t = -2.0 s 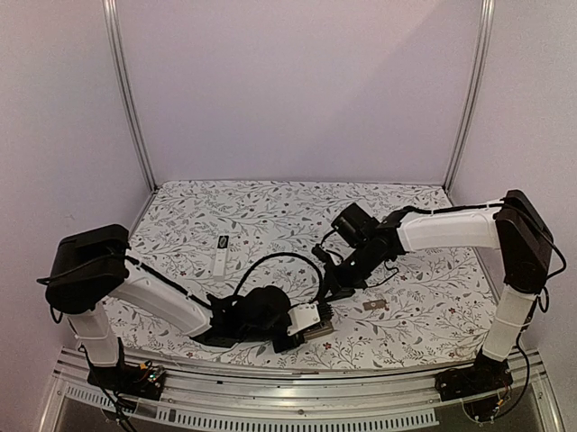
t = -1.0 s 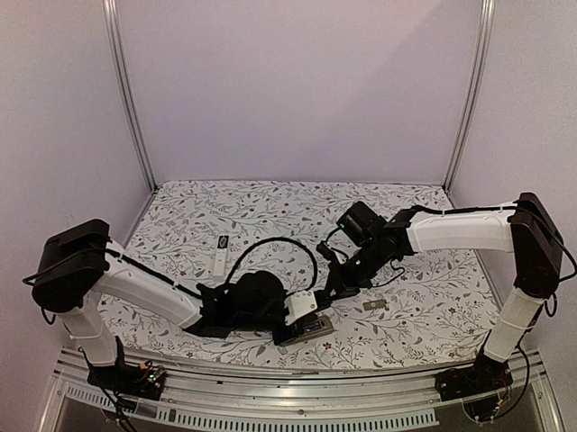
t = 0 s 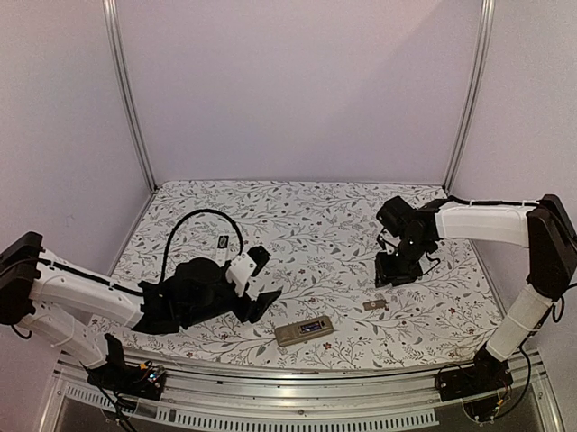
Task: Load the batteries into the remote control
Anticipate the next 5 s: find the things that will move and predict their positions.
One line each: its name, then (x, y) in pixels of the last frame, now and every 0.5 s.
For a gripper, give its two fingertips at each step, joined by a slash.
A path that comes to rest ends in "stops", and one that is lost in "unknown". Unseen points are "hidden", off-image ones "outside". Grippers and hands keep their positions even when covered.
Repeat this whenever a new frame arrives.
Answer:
small grey battery cover: (375, 304) (375, 304) (374, 304) (372, 303) (348, 274) (326, 248) (318, 241) (318, 240) (313, 245) (305, 279) (300, 281)
robot's left gripper: (258, 269)/(279, 292) (260, 270)/(281, 294) (260, 271)/(281, 294) (260, 271)/(281, 294) (279, 259)/(300, 281) (304, 241)/(324, 254) (306, 247)/(317, 251) (314, 245)/(315, 245) (307, 253)/(307, 253) (295, 276)/(295, 276) (296, 279)/(296, 279)
robot's right gripper: (376, 285)/(391, 284) (385, 300)/(393, 299) (383, 303)/(388, 302) (383, 302)/(384, 302) (370, 275)/(370, 275) (328, 239)/(328, 239) (328, 236)/(328, 236) (327, 235)/(327, 235) (329, 233)/(342, 217) (321, 251)/(322, 230) (306, 291)/(302, 267)

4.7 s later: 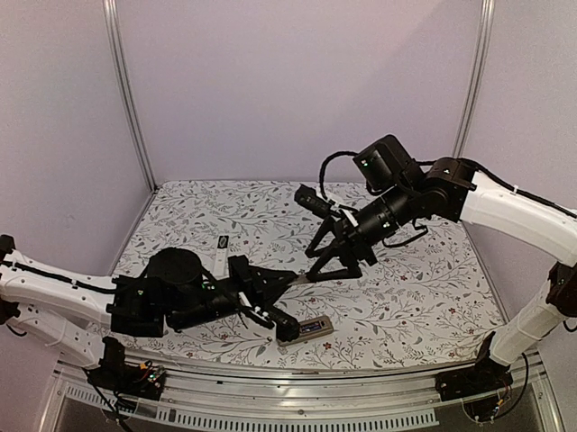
small grey battery cover: (301, 280) (299, 282) (299, 283) (298, 283) (313, 272) (327, 263) (330, 266) (334, 268) (336, 270) (336, 273) (328, 299)
robot's left gripper: (295, 277)/(295, 277) (297, 280)/(297, 280) (297, 280)/(297, 280) (297, 278)/(296, 286) (288, 262)/(291, 297) (278, 299)/(290, 330) (286, 325)/(293, 352) (292, 330)/(295, 348) (294, 326)/(294, 345) (292, 317)/(292, 344) (263, 297)/(276, 315)
robot's right gripper: (309, 279)/(307, 256) (302, 294)/(298, 272) (301, 292)/(299, 282) (302, 292)/(300, 283) (309, 285)/(308, 276) (332, 271)/(335, 264) (337, 272)/(340, 266) (337, 273)/(340, 266) (340, 279)/(342, 272) (340, 280)/(343, 273) (332, 306)/(333, 298)

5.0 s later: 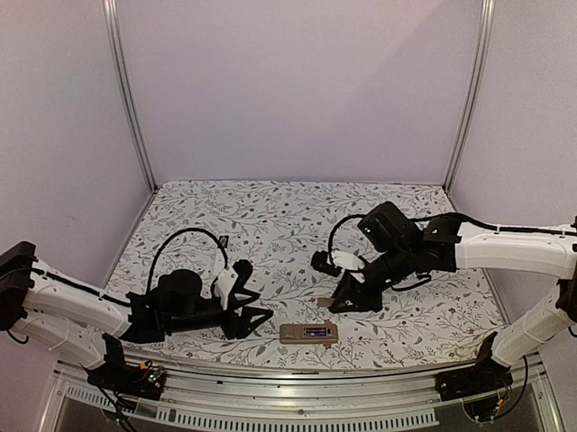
small grey battery cover: (326, 302) (316, 325) (314, 329) stops
robot's left gripper: (259, 296)/(272, 313) (235, 296)/(253, 307) (231, 297)/(248, 312) (236, 296)/(251, 316) (243, 305)/(256, 327) (245, 308)/(257, 331) (245, 307)/(257, 331) (245, 308)/(257, 331) (245, 310)/(258, 333) (245, 311)/(258, 334) (249, 314)/(261, 339)
robot's right gripper: (332, 308)/(333, 300) (321, 330)/(321, 322) (318, 334)/(318, 326) stops

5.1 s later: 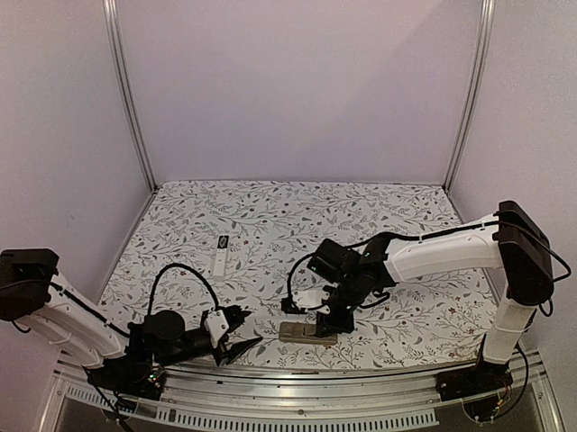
robot's left gripper: (251, 315)/(262, 339) (253, 318)/(264, 343) (267, 327)/(275, 349) (272, 327)/(280, 348) (277, 328)/(285, 347) (277, 328)/(285, 345) (277, 328)/(285, 345) (277, 328)/(285, 344) (278, 328)/(285, 344) (278, 329)/(285, 346) (280, 334)/(287, 350)
robot's right gripper: (319, 335)/(319, 327) (317, 335)/(318, 327) (316, 336)/(318, 328) (315, 336)/(317, 329) (314, 337)/(316, 329) (313, 337)/(318, 328) (312, 338)/(316, 328) (309, 337)/(315, 328) (300, 330)/(306, 319) (326, 298)/(337, 294) (338, 319)/(347, 318)

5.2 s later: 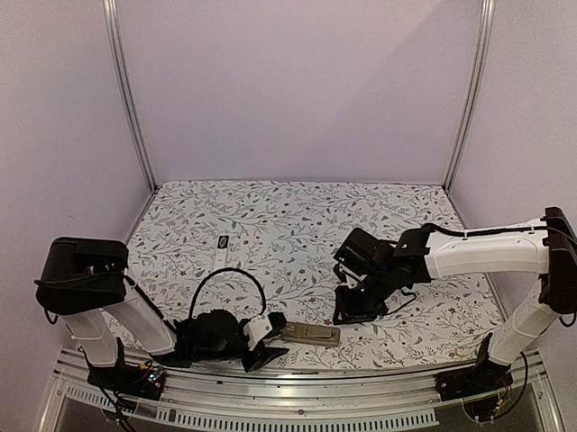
robot's left gripper: (281, 335)/(288, 351) (281, 335)/(288, 352) (281, 335)/(288, 352) (281, 335)/(288, 352) (281, 335)/(288, 352) (281, 335)/(288, 352) (281, 335)/(288, 352) (282, 335)/(289, 352) (282, 335)/(289, 352) (221, 266)/(241, 288) (183, 240)/(209, 256)
robot's right gripper: (334, 322)/(344, 321) (333, 328)/(340, 327) (331, 329)/(335, 329) (331, 331)/(334, 331) (331, 333)/(333, 333) (330, 329)/(335, 328) (325, 317)/(325, 317) (326, 332)/(326, 332) (316, 323)/(319, 322) (288, 318)/(302, 297) (289, 344)/(295, 322)

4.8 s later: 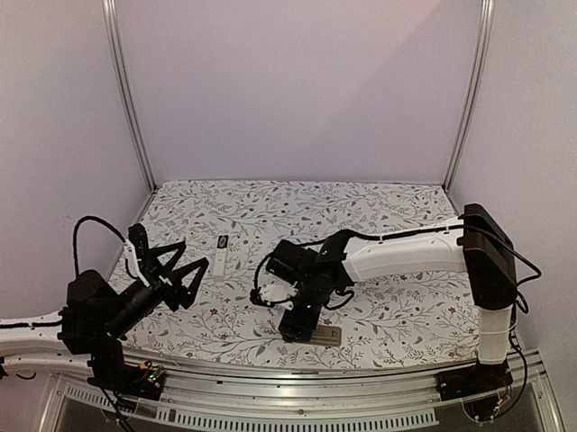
grey remote control: (312, 334) (312, 333) (306, 291) (289, 221) (276, 186) (273, 184) (272, 183) (273, 184) (269, 207) (264, 237) (262, 245)
small grey battery cover: (319, 332) (319, 331) (314, 292) (296, 225) (282, 191) (280, 190) (279, 189) (279, 191) hidden hidden hidden
robot's left gripper: (186, 245)/(207, 261) (191, 240)/(220, 255) (206, 216)/(232, 231) (233, 197)/(249, 221) (269, 176)/(278, 203) (281, 178)/(285, 195) (283, 177)/(287, 194) (284, 179)/(288, 195) (267, 195)/(280, 205) (255, 246)/(272, 254) (255, 247)/(271, 254)
robot's right gripper: (287, 340)/(295, 316) (293, 341)/(298, 325) (284, 304)/(292, 289) (269, 193)/(280, 181) (258, 168)/(263, 155) (256, 170)/(259, 156) (258, 169)/(260, 156) (260, 173)/(263, 157) (263, 164)/(277, 145) (292, 183)/(313, 181) (267, 221)/(285, 223)

